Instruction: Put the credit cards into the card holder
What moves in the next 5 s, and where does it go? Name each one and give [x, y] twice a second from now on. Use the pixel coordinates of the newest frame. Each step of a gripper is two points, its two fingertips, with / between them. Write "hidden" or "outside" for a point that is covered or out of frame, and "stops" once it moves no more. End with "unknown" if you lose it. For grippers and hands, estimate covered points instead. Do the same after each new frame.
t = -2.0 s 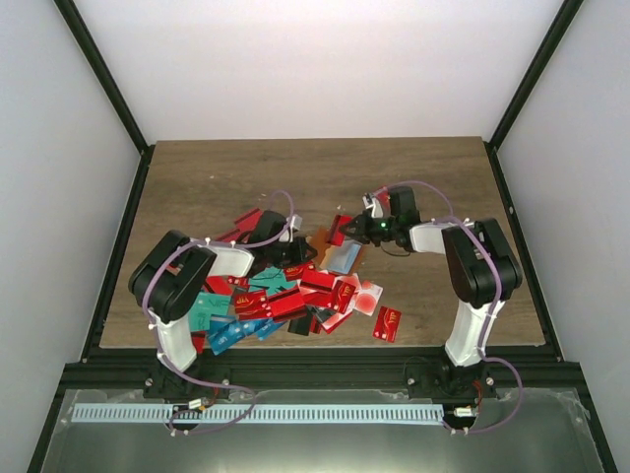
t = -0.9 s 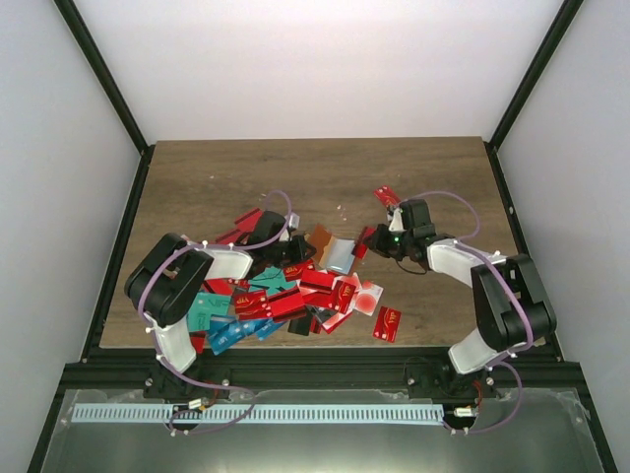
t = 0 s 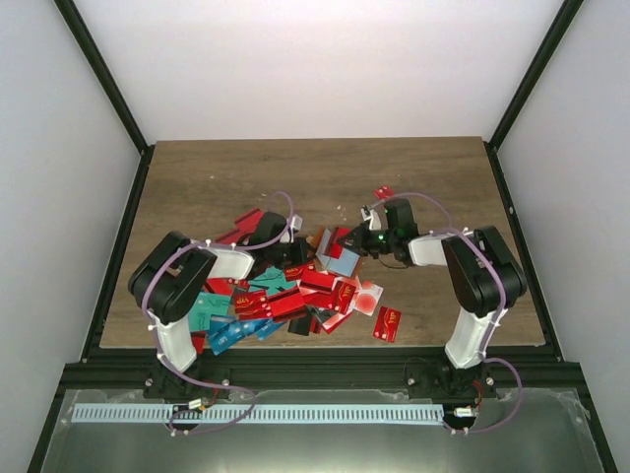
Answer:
red card with black stripe: [337, 242] [331, 239] [332, 240] [330, 238] [328, 237] [328, 236] [327, 237] [324, 237] [319, 237] [311, 242] [312, 240]
robot's left gripper: [318, 253]/[319, 253] [315, 260]/[321, 258] [304, 246]/[320, 245] [319, 239]/[329, 235] [318, 236]/[326, 233] [321, 234]/[323, 233] [322, 232]/[322, 232] [317, 236]/[317, 236] [318, 230]/[318, 230] [308, 239]/[308, 239] [308, 239]/[308, 239]
robot's right gripper: [338, 241]/[338, 242] [331, 238]/[332, 238] [330, 240]/[331, 240] [328, 237]/[328, 238] [327, 236]/[327, 236] [326, 235]/[326, 236] [327, 235]/[327, 236] [322, 236]/[323, 239] [334, 225]/[340, 228] [346, 233]/[350, 234] [331, 239]/[334, 240]

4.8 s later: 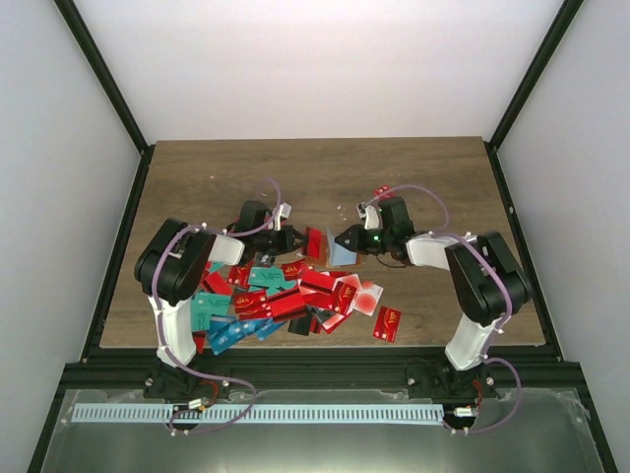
red card with black stripe: [312, 242] [311, 237] [315, 220] [323, 220] [332, 224] [336, 229] [336, 230] [330, 238] [324, 248] stops
robot's left gripper: [308, 240]/[308, 239] [307, 234]/[307, 234] [310, 215]/[310, 215] [320, 217]/[320, 217] [330, 222]/[330, 222] [332, 227]/[332, 227] [332, 227]/[332, 227] [326, 234]/[326, 234] [320, 245]/[321, 245] stops
robot's right gripper: [336, 240]/[339, 241] [325, 238]/[329, 238] [319, 242]/[323, 243] [321, 244]/[323, 244] [322, 246]/[324, 247] [326, 240]/[329, 240] [346, 245]/[350, 246] stops

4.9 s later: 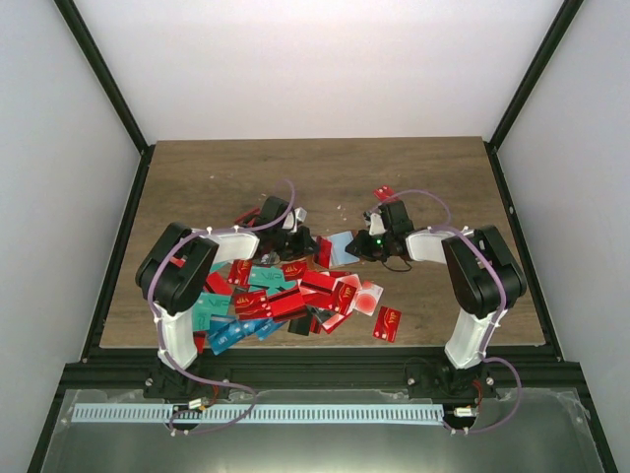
red card with black stripe: [323, 252] [327, 251] [328, 249] [330, 247] [332, 244] [332, 242] [332, 242] [333, 243] [334, 243] [336, 241] [339, 241]
robot's left gripper: [319, 249]/[319, 249] [322, 248]/[322, 248] [325, 246]/[325, 246] [326, 243]/[326, 243] [328, 241]/[328, 241] [329, 239]/[329, 239] [329, 239]/[329, 239] [329, 239]/[329, 239] [330, 240]/[330, 240] [333, 238]/[333, 238] [335, 239]/[335, 239]
robot's right gripper: [347, 249]/[350, 250] [350, 249]/[355, 251] [361, 247]/[367, 249] [359, 248]/[364, 250] [357, 249]/[362, 250] [354, 251]/[358, 252] [352, 252]/[357, 254] [358, 251]/[366, 254] stops

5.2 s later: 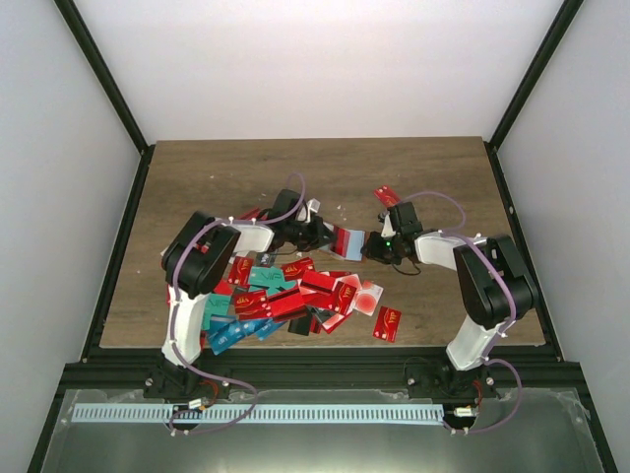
robot's left gripper: [336, 238]/[336, 238] [339, 237]/[339, 237] [341, 237]/[341, 237] [344, 237]/[346, 236] [342, 241]/[350, 238] [334, 241]/[348, 239] [328, 238]/[348, 236] [329, 237]/[339, 237] stops
robot's right gripper: [361, 251]/[367, 252] [362, 250]/[367, 252] [363, 249]/[368, 251] [364, 249]/[368, 250] [362, 250]/[367, 251] [361, 250]/[365, 252] [359, 247]/[364, 249] [357, 242]/[361, 243] [354, 239]/[358, 240] stops

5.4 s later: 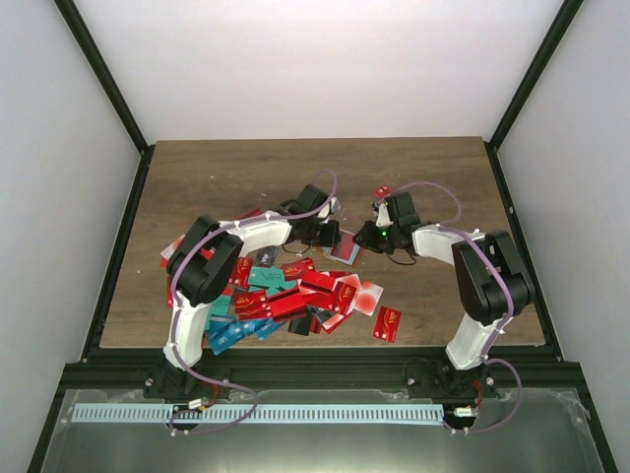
robot's left gripper: [338, 239]/[339, 239] [337, 241]/[337, 241] [337, 241]/[337, 241] [338, 241]/[338, 241] [338, 241]/[338, 241] [339, 242]/[339, 242] [340, 242]/[340, 242] [349, 245]/[350, 245] [323, 240]/[325, 240] [294, 256]/[302, 255] [272, 278]/[285, 277]
robot's right gripper: [353, 239]/[358, 241] [354, 240]/[358, 241] [353, 240]/[359, 242] [351, 241]/[357, 243] [351, 240]/[358, 242] [352, 243]/[359, 246] [350, 244]/[356, 246] [347, 235]/[354, 238] [332, 237]/[339, 239] [326, 238]/[333, 240] [336, 243]/[343, 244]

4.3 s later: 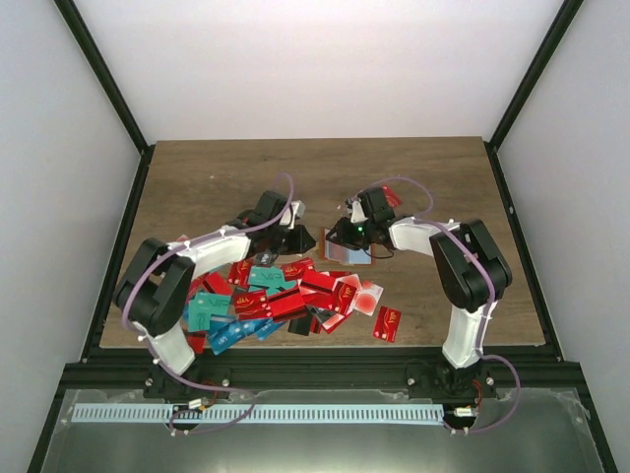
red card with black stripe: [317, 282] [317, 282] [318, 282] [318, 282] [318, 282] [315, 284] [308, 288] [307, 293] [308, 298] stops
red card with black stripe: [286, 302] [286, 302] [286, 302] [286, 303] [286, 303] [285, 304] [279, 306] [279, 314] [281, 331] [282, 341] [282, 341]
red VIP card: [343, 297] [343, 297] [343, 297] [343, 297] [342, 298] [341, 301] [338, 304] [340, 306] [343, 313] [345, 316] hidden
robot's left gripper: [311, 244]/[315, 244] [279, 268]/[290, 267] [278, 289]/[290, 289] [293, 291]/[305, 291] [304, 292]/[316, 291] [306, 290]/[317, 288] [287, 290]/[301, 289] [288, 291]/[299, 291] [296, 290]/[306, 290] [281, 298]/[293, 298] [269, 321]/[279, 321]
robot's right gripper: [327, 238]/[333, 240] [329, 235]/[336, 237] [342, 266]/[353, 268] [333, 277]/[343, 279] [326, 272]/[335, 273] [317, 282]/[326, 282] [307, 297]/[316, 296] [306, 282]/[317, 281] [306, 295]/[316, 293] [315, 308]/[326, 307] [294, 346]/[307, 347]

